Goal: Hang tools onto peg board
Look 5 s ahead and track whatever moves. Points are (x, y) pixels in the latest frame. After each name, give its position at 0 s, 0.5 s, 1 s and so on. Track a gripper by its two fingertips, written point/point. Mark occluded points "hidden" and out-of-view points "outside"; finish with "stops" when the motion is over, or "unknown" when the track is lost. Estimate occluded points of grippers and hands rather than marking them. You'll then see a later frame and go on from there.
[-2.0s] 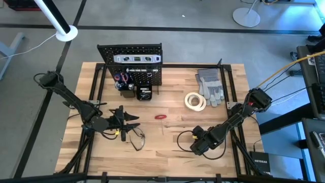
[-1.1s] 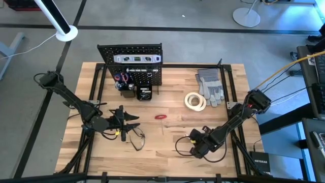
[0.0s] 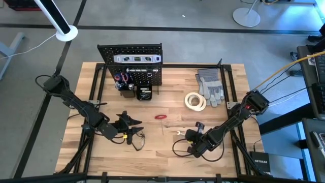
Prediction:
silver wrench: (186, 134) (186, 134) (186, 135) hidden (174, 140) (173, 141) (172, 141) (172, 141) (172, 142) (173, 143) (175, 144)
robot's left gripper: (142, 123)/(144, 128) (143, 124)/(144, 129) (143, 125)/(144, 130) (143, 126)/(144, 131) (151, 135)/(152, 141) (164, 138)/(164, 143) (174, 140)/(173, 145) (171, 139)/(170, 142) (172, 140)/(172, 140) (173, 142)/(173, 142) (163, 139)/(163, 139)
robot's right gripper: (188, 137)/(188, 136) (190, 139)/(191, 134) (189, 140)/(190, 138) (186, 138)/(186, 138) (177, 139)/(177, 139) (177, 140)/(177, 140) (185, 144)/(185, 143) (186, 141)/(186, 141) (186, 141)/(186, 141) (185, 143)/(185, 143) (183, 149)/(184, 143)

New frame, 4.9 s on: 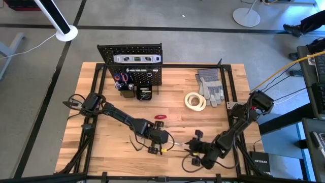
silver wrench: (175, 144) (175, 144) (174, 143) (174, 143) (174, 143) (174, 143) (174, 143) (171, 143) (167, 143) (160, 139) (154, 138)
robot's left gripper: (163, 139)/(163, 140) (165, 139)/(165, 139) (159, 141)/(159, 141) (159, 139)/(159, 139) (161, 138)/(160, 144) (167, 137)/(165, 142) (166, 136)/(166, 139) (166, 138)/(166, 139) (161, 141)/(161, 141) (157, 141)/(157, 141) (153, 140)/(153, 140)
robot's right gripper: (184, 149)/(185, 144) (182, 148)/(184, 141) (181, 145)/(181, 144) (181, 145)/(181, 145) (182, 145)/(182, 145) (182, 145)/(182, 145) (182, 145)/(182, 144) (182, 144)/(182, 144) (183, 149)/(184, 143) (169, 146)/(170, 138) (156, 140)/(156, 132)

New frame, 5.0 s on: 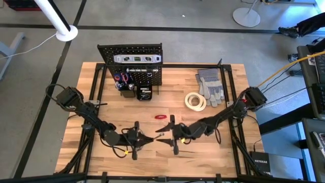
silver wrench: (154, 138) (155, 137) (155, 136) (155, 136) (156, 135) (156, 134) (143, 121) (125, 93) (125, 85) (128, 82) (130, 83)
robot's left gripper: (153, 140)/(153, 140) (153, 138)/(153, 138) (150, 132)/(150, 137) (159, 131)/(159, 136) (164, 129)/(164, 134) (164, 130)/(164, 131) (151, 121)/(151, 121) (129, 91)/(129, 91) (125, 83)/(125, 83) (128, 75)/(128, 75) (130, 79)/(130, 79)
robot's right gripper: (156, 140)/(156, 132) (155, 135)/(155, 135) (156, 137)/(156, 136) (157, 134)/(157, 134) (157, 135)/(157, 134) (157, 135)/(157, 133) (167, 140)/(166, 134) (169, 138)/(168, 131) stops

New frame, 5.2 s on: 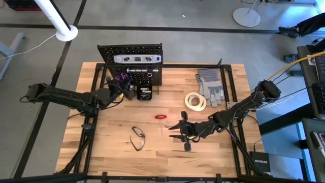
robot's left gripper: (130, 79)/(131, 80) (130, 84)/(133, 89) (132, 102)/(133, 107) (144, 118)/(145, 123) (149, 122)/(150, 127) (152, 119)/(153, 124) stops
robot's right gripper: (169, 135)/(169, 129) (169, 135)/(169, 129) (170, 139)/(169, 133) (174, 139)/(174, 133) (171, 130)/(172, 124) (170, 125)/(171, 116) (170, 123)/(171, 114) (170, 119)/(170, 111) (163, 120)/(163, 112) (163, 120)/(163, 116) (163, 119)/(163, 116)

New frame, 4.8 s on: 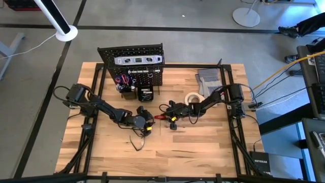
red T-handle hex key: (160, 120) (161, 121) (161, 123) (159, 122) (158, 121) (158, 121) (157, 121) (157, 120) (156, 118) (158, 96) (160, 79)
robot's left gripper: (154, 119)/(155, 122) (151, 118)/(153, 122) (153, 115)/(156, 118) (156, 116)/(158, 120) (158, 118)/(158, 119) (157, 119)/(157, 120) (158, 118)/(158, 120) (158, 118)/(158, 120) (157, 118)/(158, 120) (145, 108)/(145, 113) (140, 105)/(141, 110)
robot's right gripper: (163, 120)/(163, 117) (163, 118)/(163, 115) (163, 121)/(163, 117) (159, 120)/(159, 116) (159, 120)/(158, 116) (166, 125)/(165, 117) (163, 123)/(162, 116) (159, 122)/(159, 118) (158, 118)/(158, 116) (161, 98)/(161, 96) (166, 75)/(167, 73)

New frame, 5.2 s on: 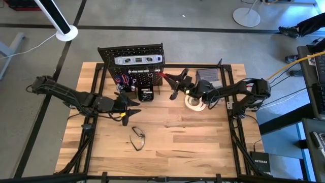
red T-handle hex key: (160, 76) (160, 77) (157, 83) (152, 100) (151, 115) (151, 116) (152, 115) (151, 115) (150, 114) (145, 111) (141, 108)
robot's left gripper: (140, 105)/(141, 110) (140, 105)/(141, 110) (140, 105)/(141, 109) (141, 103)/(142, 108) (144, 108)/(145, 113) (146, 112)/(146, 117) (150, 114)/(150, 119) (152, 113)/(152, 117) (152, 114)/(152, 116) (150, 114)/(150, 115) (138, 104)/(138, 106)
robot's right gripper: (165, 76)/(166, 74) (163, 76)/(164, 74) (160, 82)/(161, 81) (155, 101)/(155, 99) (154, 114)/(154, 112) (154, 115)/(154, 113) (154, 114)/(154, 112) (153, 115)/(153, 113) (153, 115)/(153, 113) (153, 115)/(152, 112) (159, 116)/(158, 108)

